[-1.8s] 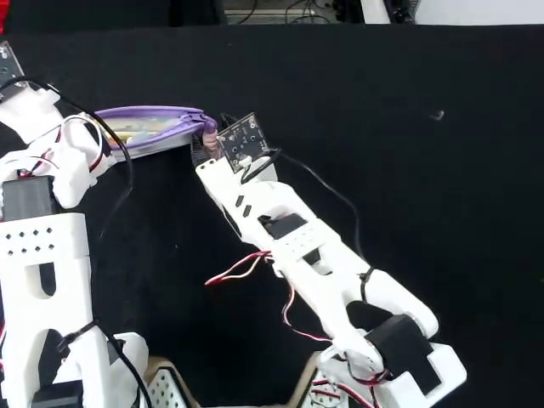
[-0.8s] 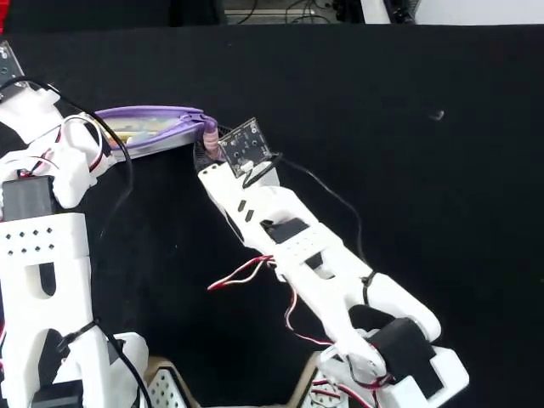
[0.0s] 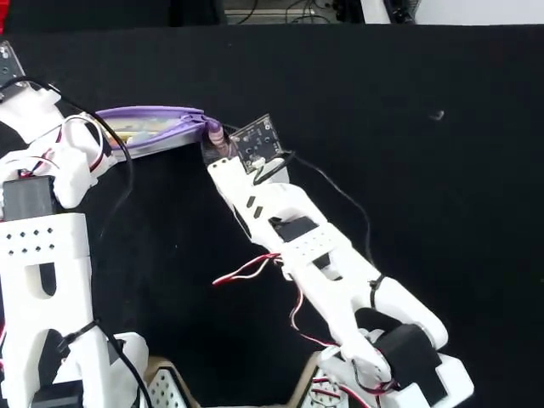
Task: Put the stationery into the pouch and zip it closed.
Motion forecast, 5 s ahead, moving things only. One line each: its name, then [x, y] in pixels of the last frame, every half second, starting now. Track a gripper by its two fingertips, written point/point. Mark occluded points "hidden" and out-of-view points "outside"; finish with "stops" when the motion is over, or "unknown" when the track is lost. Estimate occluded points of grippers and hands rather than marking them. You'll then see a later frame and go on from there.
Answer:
purple mesh zipper pouch: [146, 133] [153, 133] [154, 125] [174, 117] [194, 131] [214, 144] [239, 150] [285, 127] [278, 119] [225, 141] [198, 178]
orange-capped marker: [143, 139] [150, 139] [151, 138] [170, 139] [189, 152] [208, 166] [233, 173] [280, 156] [278, 149] [258, 148] hidden
eraser with teal sleeve: [153, 128] [159, 130] [163, 124] [191, 130] [208, 137] [224, 145] [247, 150] [298, 146] [288, 141] [257, 138] hidden
white pen: [140, 127] [148, 127] [154, 130] [176, 132] [196, 142] [217, 152] [244, 157] [297, 146] hidden hidden hidden
left gripper: [130, 139]/[135, 133] [121, 127]/[122, 120] [122, 111]/[118, 105] [130, 113]/[127, 105] [128, 107]/[123, 99] [125, 100]/[119, 92] [125, 98]/[118, 90] [132, 112]/[127, 105] [123, 119]/[118, 111] [83, 121]/[78, 114] [31, 128]/[25, 122]
right gripper: [205, 133]/[215, 126] [207, 134]/[216, 127] [233, 92]/[242, 87] [271, 71]/[280, 66] [277, 68]/[286, 63] [283, 65]/[292, 60] [295, 58]/[305, 54] [334, 38]/[344, 35] [293, 31]/[303, 27] [195, 75]/[204, 69] [146, 162]/[153, 155]

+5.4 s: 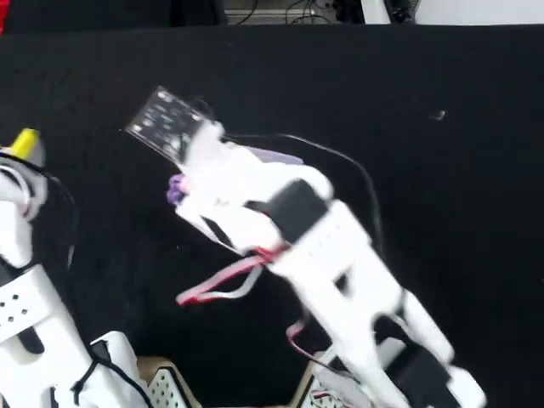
purple mesh zipper pouch: [242, 183] [285, 182] [295, 181] [292, 180] [284, 179] [274, 177] [265, 175] [263, 170] [263, 168] [261, 165] [253, 161]
left gripper: [38, 135]/[32, 129] [148, 156]/[151, 151] [171, 197]/[214, 227] [206, 201]/[254, 243] [223, 197]/[260, 232] [235, 194]/[258, 217] [243, 192]/[256, 206] [241, 193]/[253, 205] [241, 193]/[253, 204] [229, 187]/[245, 200] [198, 175]/[229, 191]
right gripper: [184, 189]/[191, 181] [266, 182]/[274, 174] [290, 176]/[298, 168] [290, 179]/[299, 171] [294, 173]/[303, 166] [300, 166]/[309, 158] [308, 155]/[317, 147] [332, 118]/[342, 112] [355, 73]/[365, 70] [367, 61]/[379, 57] [380, 73]/[400, 67]

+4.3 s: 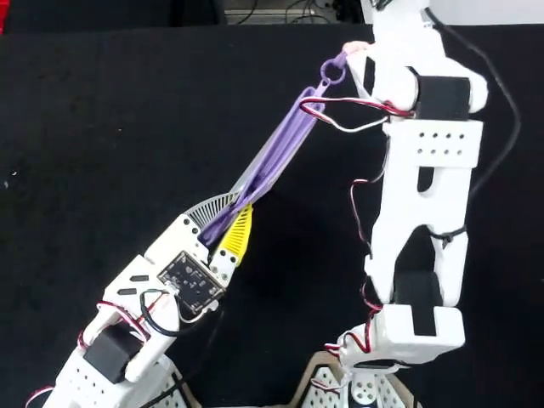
purple mesh zipper pouch: [264, 167] [256, 163] [248, 159] [261, 192] [279, 235] [290, 260] stops
orange-capped marker: [262, 173] [256, 173] [251, 172] [258, 190] [267, 213] [273, 227] stops
eraser with teal sleeve: hidden hidden [242, 184] [249, 204] [258, 229] [264, 244] stops
white pen: hidden hidden [243, 182] [245, 211] [247, 247] [248, 269] stops
left gripper: [241, 192]/[252, 203] [210, 180]/[236, 194] [180, 168]/[220, 185] [131, 178]/[162, 189] [77, 193]/[94, 195] [58, 215]/[67, 213] [92, 248]/[100, 247] [96, 257]/[105, 256] [100, 266]/[109, 265] stops
right gripper: [361, 56]/[371, 53] [374, 68]/[392, 63] [388, 81]/[412, 73] [401, 128]/[426, 117] [414, 183]/[438, 170] [419, 223]/[441, 212] [412, 237]/[430, 236] [422, 254]/[436, 255] [431, 270]/[441, 273] [428, 274]/[438, 276] [428, 274]/[438, 276]

